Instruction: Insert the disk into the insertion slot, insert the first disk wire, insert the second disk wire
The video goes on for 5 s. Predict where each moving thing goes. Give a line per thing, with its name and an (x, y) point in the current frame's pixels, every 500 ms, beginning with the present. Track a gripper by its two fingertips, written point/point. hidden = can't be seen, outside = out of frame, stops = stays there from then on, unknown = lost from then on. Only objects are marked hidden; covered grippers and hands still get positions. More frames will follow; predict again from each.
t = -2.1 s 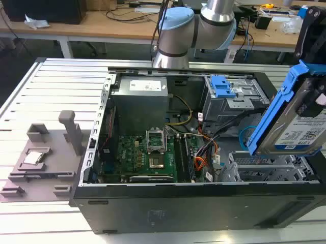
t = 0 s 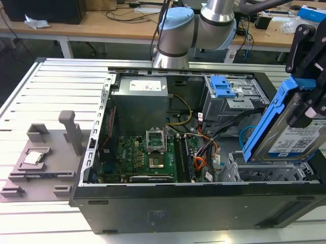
hard disk in blue caddy: (295, 121) (294, 124) (293, 126) (291, 128) (290, 129) (287, 128) (283, 126) (282, 127) (280, 128) (278, 129) (276, 130)
gripper: (288, 107)/(297, 120) (286, 109)/(295, 122) (285, 111)/(294, 124) (284, 112)/(293, 125) (283, 114)/(291, 127) (279, 112)/(288, 125) (276, 111)/(284, 123) (274, 112)/(282, 124) (273, 111)/(280, 123) (271, 114)/(278, 126) (269, 116)/(276, 128)

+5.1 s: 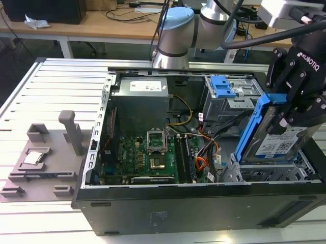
hard disk in blue caddy: (276, 131) (275, 131) (273, 133) (271, 136) (270, 138) (269, 139) (269, 139) (267, 151) (263, 163) (260, 169) (260, 169)
gripper: (268, 116)/(276, 128) (265, 116)/(272, 128) (265, 118)/(271, 130) (262, 122)/(268, 133) (261, 124)/(267, 135) (261, 124)/(267, 136) (261, 124)/(267, 136) (261, 124)/(267, 136) (260, 123)/(268, 138) (260, 124)/(267, 137) (263, 130)/(264, 130)

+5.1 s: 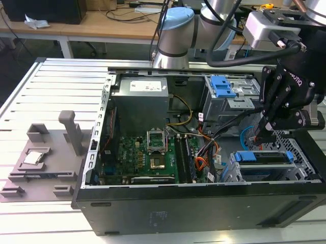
gripper: (263, 130)/(264, 130) (263, 130)/(264, 130) (263, 130)/(264, 131) (264, 130)/(264, 131) (277, 130)/(277, 130) (284, 130)/(284, 130) (286, 131)/(286, 131) (285, 133)/(286, 133) (284, 134)/(284, 135) (284, 134)/(284, 135) (281, 129)/(288, 140)

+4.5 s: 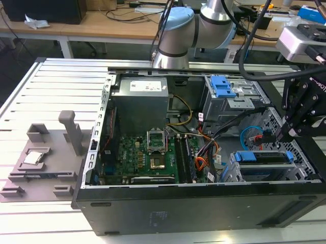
red-orange power cable with black connector: (263, 140) (263, 140) (263, 140) (263, 140) (263, 140) (263, 140) (263, 141) (264, 141) (265, 143) (266, 145) (266, 145)
gripper: (284, 134)/(284, 135) (281, 129)/(288, 140) (283, 130)/(289, 141) (278, 131)/(284, 141) (275, 130)/(281, 140) (274, 131)/(279, 141) (274, 131)/(279, 141) (276, 135)/(277, 138) (278, 141)/(280, 144) (281, 143)/(283, 145) (281, 143)/(282, 146)

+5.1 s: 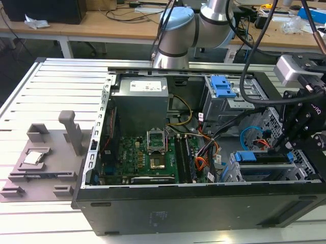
gripper: (281, 143)/(282, 146) (281, 145)/(283, 148) (282, 146)/(283, 149) (281, 146)/(283, 150) (283, 141)/(286, 147) (278, 144)/(278, 144) (277, 145)/(277, 145) (281, 140)/(281, 140) (287, 132)/(287, 132) (289, 129)/(289, 129) (289, 129)/(289, 129)

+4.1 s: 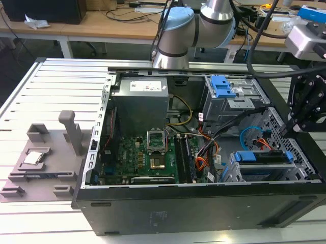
gripper: (288, 130)/(288, 130) (289, 129)/(289, 129) (289, 129)/(289, 129) (289, 128)/(290, 130) (286, 123)/(293, 135) (285, 123)/(292, 134) (266, 121)/(273, 131) (263, 125)/(269, 135) (263, 125)/(270, 136) (265, 128)/(267, 132) (265, 129)/(267, 132)

